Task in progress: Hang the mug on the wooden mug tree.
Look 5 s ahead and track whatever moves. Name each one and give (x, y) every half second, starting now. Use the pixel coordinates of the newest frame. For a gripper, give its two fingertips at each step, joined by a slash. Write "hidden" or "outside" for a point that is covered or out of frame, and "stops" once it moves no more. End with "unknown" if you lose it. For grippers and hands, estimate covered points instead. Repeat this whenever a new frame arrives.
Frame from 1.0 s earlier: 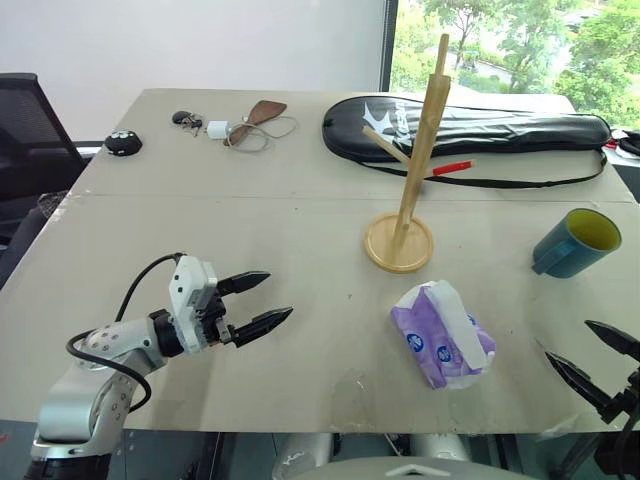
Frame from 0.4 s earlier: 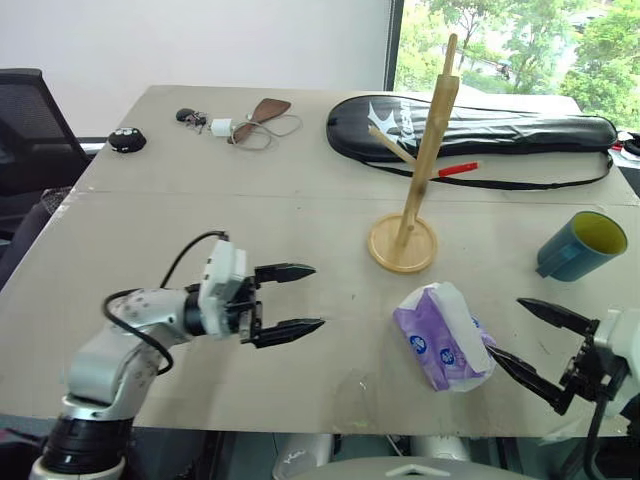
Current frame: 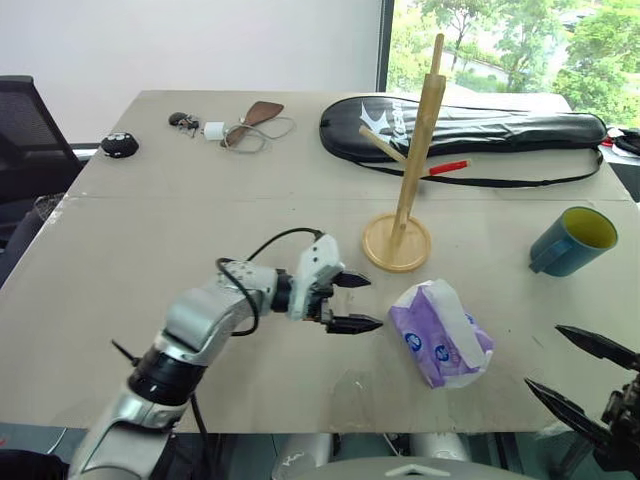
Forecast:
purple tissue pack: (442, 335) (444, 332) (441, 329) (414, 317) (298, 263) (201, 239) (195, 244) (189, 250) stops
teal mug with yellow interior: (575, 243) (575, 243) (575, 243) (575, 243) (575, 243) (575, 243) (575, 243) (575, 243) (575, 243) (575, 243) (561, 244)
left gripper: (371, 283)/(383, 323) (405, 294)/(418, 323) (407, 312)/(410, 315) (382, 302)/(384, 306) (271, 263)/(272, 267) (191, 250)/(192, 257) (241, 255)/(244, 277) (292, 259)/(295, 298) (315, 271)/(320, 319) (327, 275)/(337, 325) (332, 273)/(345, 324)
right gripper: (555, 326)/(524, 379) (589, 327)/(562, 392) (592, 292)/(576, 354) (571, 296)/(558, 362) (536, 300)/(522, 368) (488, 288)/(470, 352) (518, 287)/(485, 333) (547, 286)/(501, 314) (557, 276)/(506, 293) (546, 262)/(495, 274) (525, 256)/(504, 261)

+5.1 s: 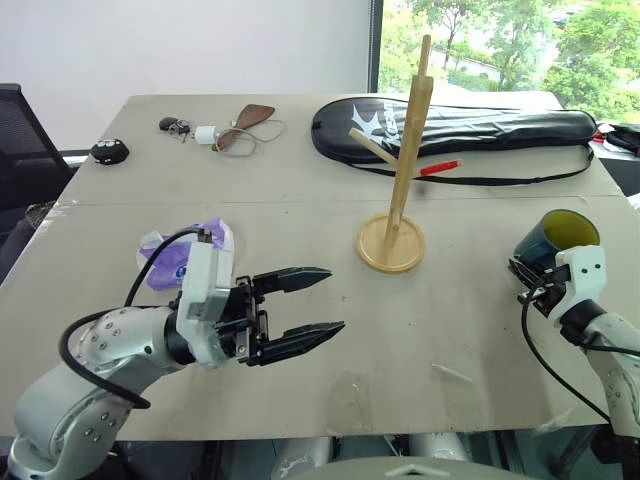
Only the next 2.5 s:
teal mug with yellow interior: (556, 244) (538, 201) (511, 164) (490, 147) (470, 153) (454, 178)
wooden mug tree: (410, 174) (410, 174) (410, 174) (410, 174) (418, 173) (430, 171)
left gripper: (332, 272)/(345, 323) (307, 234)/(326, 282) (288, 231)/(310, 275) (284, 250)/(307, 292) stops
right gripper: (520, 256)/(509, 259) (494, 225)/(486, 228) (469, 201)/(462, 205) (453, 189)/(447, 192) (450, 174)/(437, 194) (457, 166)/(432, 209)

